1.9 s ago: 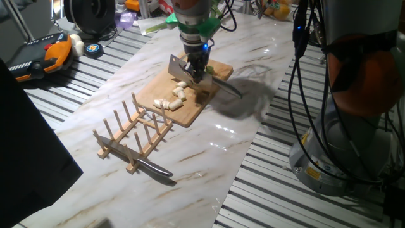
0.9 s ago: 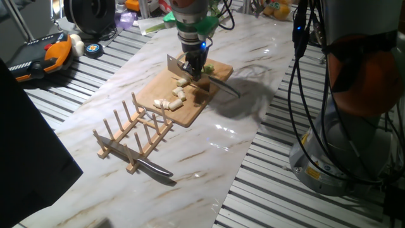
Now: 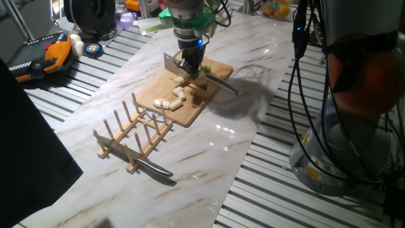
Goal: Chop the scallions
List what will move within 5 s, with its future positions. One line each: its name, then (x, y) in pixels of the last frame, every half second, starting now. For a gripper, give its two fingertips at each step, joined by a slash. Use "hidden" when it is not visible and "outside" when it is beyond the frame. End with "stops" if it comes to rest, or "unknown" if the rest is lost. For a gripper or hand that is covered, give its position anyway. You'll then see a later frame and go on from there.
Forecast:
steel cleaver: (192, 74) (192, 69) (189, 79) (188, 78) stops
gripper: (196, 78)/(196, 77) (195, 72)/(196, 72) (193, 83)/(194, 82) (193, 80)/(193, 79) (190, 83)/(190, 82) (191, 83)/(192, 83) (190, 84)/(191, 84) (188, 82)/(189, 81) (182, 79)/(186, 76) (177, 75)/(180, 72) (174, 74)/(177, 71)

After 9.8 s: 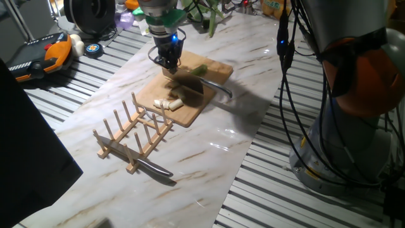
green scallion stalk: (188, 77) (188, 77) (190, 75) (192, 74) (193, 74) (195, 74) stops
gripper: (175, 73)/(175, 72) (174, 74)/(174, 74) (173, 75)/(173, 75) (174, 73)/(175, 73) (173, 74)/(175, 72) (174, 74)/(177, 72) (179, 78)/(181, 75) (181, 78)/(183, 75) (185, 83)/(188, 80) (187, 83)/(191, 79) (189, 84)/(194, 79)

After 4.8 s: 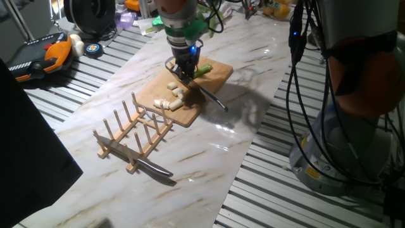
steel cleaver: (195, 87) (195, 86) (196, 85) (196, 84) (192, 79) (189, 71) (187, 67) (184, 64) stops
gripper: (188, 84)/(193, 79) (191, 84)/(196, 79) (194, 86)/(198, 81) (196, 88)/(199, 86) (196, 85)/(197, 85) (191, 72)/(192, 72) (187, 68)/(188, 68) stops

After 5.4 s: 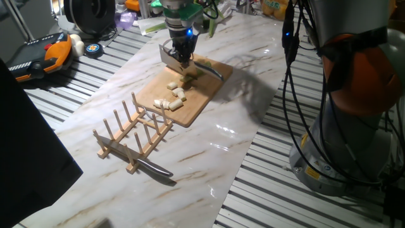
gripper: (187, 67)/(188, 66) (187, 68)/(188, 67) (187, 69)/(188, 68) (189, 72)/(190, 72) (188, 75)/(189, 75) (190, 75)/(190, 74) (187, 75)/(188, 74) (186, 76)/(188, 74) (184, 71)/(187, 69) (184, 70)/(185, 69) (184, 71)/(184, 71)

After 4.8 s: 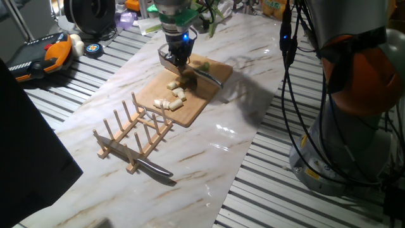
gripper: (184, 70)/(184, 70) (185, 72)/(186, 72) (188, 74)/(188, 74) (183, 73)/(183, 73) (182, 73)/(182, 73) (190, 64)/(191, 63) (193, 68)/(194, 68) stops

